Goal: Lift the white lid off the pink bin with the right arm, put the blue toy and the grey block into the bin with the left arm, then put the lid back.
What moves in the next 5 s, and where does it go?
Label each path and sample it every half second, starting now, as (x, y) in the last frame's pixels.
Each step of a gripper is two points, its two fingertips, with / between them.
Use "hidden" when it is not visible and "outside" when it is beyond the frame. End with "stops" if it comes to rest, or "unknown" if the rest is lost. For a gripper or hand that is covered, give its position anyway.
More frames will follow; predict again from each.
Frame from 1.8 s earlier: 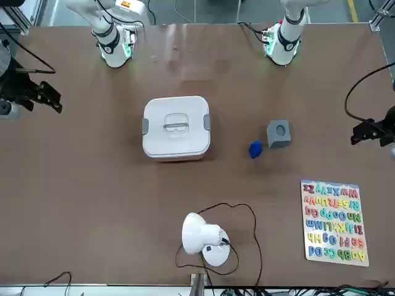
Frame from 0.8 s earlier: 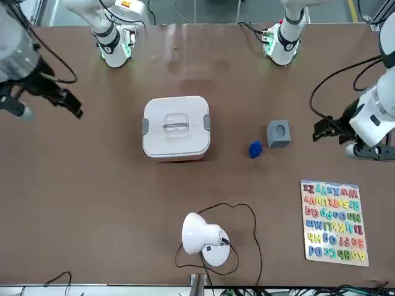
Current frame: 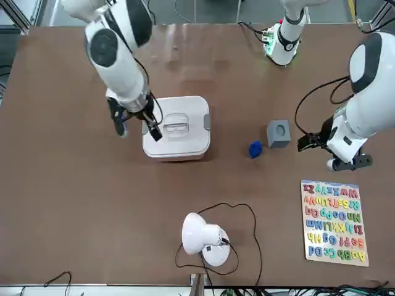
white lid: (177, 126) (177, 126) (177, 126) (177, 126) (177, 126) (176, 128) (175, 132) (173, 134) (168, 134) (160, 132) (150, 131)
pink bin: (177, 131) (177, 131) (177, 131) (177, 131) (177, 131) (177, 132) (177, 135) (176, 138) stops
left gripper: (156, 141)/(160, 135) (163, 141)/(167, 134) (171, 141)/(173, 132) (174, 140)/(175, 132) (174, 139)/(175, 131) (173, 136)/(173, 130) (173, 138)/(172, 131) (170, 140)/(169, 134) (164, 141)/(164, 135) (154, 141)/(155, 135) (143, 141)/(144, 135)
right gripper: (297, 144)/(299, 152) (292, 145)/(294, 153) (287, 146)/(290, 154) (285, 147)/(287, 154) (284, 148)/(286, 155) (284, 148)/(286, 155) (284, 148)/(286, 155) (284, 148)/(286, 155) (278, 146)/(281, 154) (265, 142)/(269, 149) (250, 138)/(258, 145)

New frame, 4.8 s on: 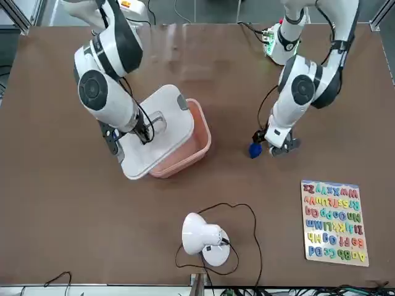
white lid: (153, 132) (144, 131) (141, 130) (139, 129) (132, 127) (124, 126) (114, 126) (109, 127) (107, 127) stops
blue toy: (256, 149) (256, 149) (256, 149) (256, 149) (255, 150) (239, 141) (218, 128) hidden hidden (185, 136) (185, 136)
left gripper: (146, 141)/(147, 135) (138, 142)/(139, 135) (134, 142)/(135, 135) (132, 141)/(133, 134) (125, 139)/(127, 133) (117, 138)/(118, 132) (108, 138)/(110, 131) (103, 139)/(105, 132) (100, 139)/(102, 133) stops
right gripper: (253, 138)/(260, 144) (246, 138)/(256, 145) (247, 144)/(258, 151) (248, 147)/(258, 153) (248, 148)/(258, 154) (232, 138)/(243, 144) (208, 126)/(219, 132) (188, 128)/(198, 134) (186, 134)/(198, 140) (206, 140)/(220, 146) (238, 139)/(253, 146)

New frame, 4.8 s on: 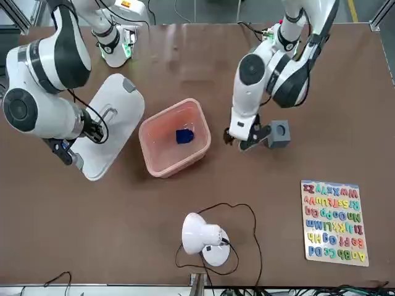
right gripper: (226, 142)/(241, 149) (255, 135)/(270, 143) (268, 136)/(283, 141) (268, 134)/(284, 139) (268, 131)/(285, 136) (272, 131)/(286, 136) (273, 131)/(286, 136) (274, 132)/(288, 137) (275, 132)/(289, 137) stops

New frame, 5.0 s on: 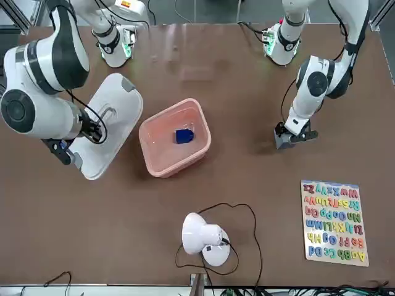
white lid: (106, 126) (106, 126) (106, 126) (106, 126) (106, 126) (106, 126) (105, 127) (105, 129) (105, 131) (119, 131) (139, 133)
grey block: (286, 137) (285, 137) (285, 138) (284, 139) (268, 139) (230, 133) (198, 133) (190, 141) (181, 149) (178, 152) (178, 152)
left gripper: (99, 139)/(101, 132) (99, 139)/(101, 132) (99, 139)/(101, 132) (99, 139)/(101, 132) (99, 139)/(101, 132) (99, 139)/(101, 132) (98, 139)/(100, 133) (98, 141)/(100, 134) (97, 143)/(99, 136) (112, 144)/(114, 137) (135, 147)/(136, 140)
right gripper: (277, 134)/(289, 140) (276, 134)/(289, 141) (276, 134)/(288, 141) (275, 136)/(287, 142) (260, 135)/(273, 142) (222, 128)/(235, 135) (195, 128)/(209, 135) (199, 136)/(212, 141) (202, 143)/(216, 147) (234, 150)/(246, 153) (274, 147)/(281, 151)

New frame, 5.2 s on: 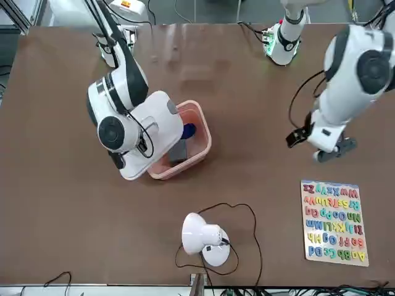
white lid: (146, 135) (149, 139) (164, 138) (171, 137) (173, 139) (174, 139) (175, 139) (176, 140) (175, 138) stops
left gripper: (143, 149)/(144, 142) (146, 153)/(146, 146) (163, 151)/(163, 145) (171, 151)/(171, 144) stops
right gripper: (288, 142)/(292, 148) (322, 131)/(325, 138) (324, 125)/(326, 133) (325, 118)/(326, 125) (322, 119)/(324, 126) (320, 118)/(322, 126) stops

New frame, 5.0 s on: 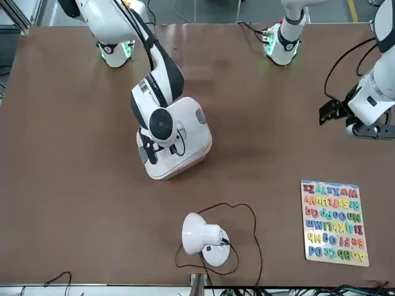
left gripper: (173, 151)/(172, 144) (172, 152)/(172, 145) (173, 152)/(172, 146) (173, 152)/(172, 146) (174, 152)/(173, 146) (175, 152)/(175, 145) (176, 152)/(175, 145) (175, 154)/(175, 146) (165, 160)/(167, 152) (136, 157)/(139, 150) (98, 165)/(99, 155)
right gripper: (319, 118)/(320, 125) (319, 118)/(320, 125) (319, 118)/(320, 125) (319, 118)/(320, 125) (319, 118)/(320, 125) (319, 118)/(320, 125) (319, 118)/(320, 125) (318, 118)/(320, 125) (319, 117)/(320, 125) (331, 98)/(334, 105) (343, 89)/(346, 97)

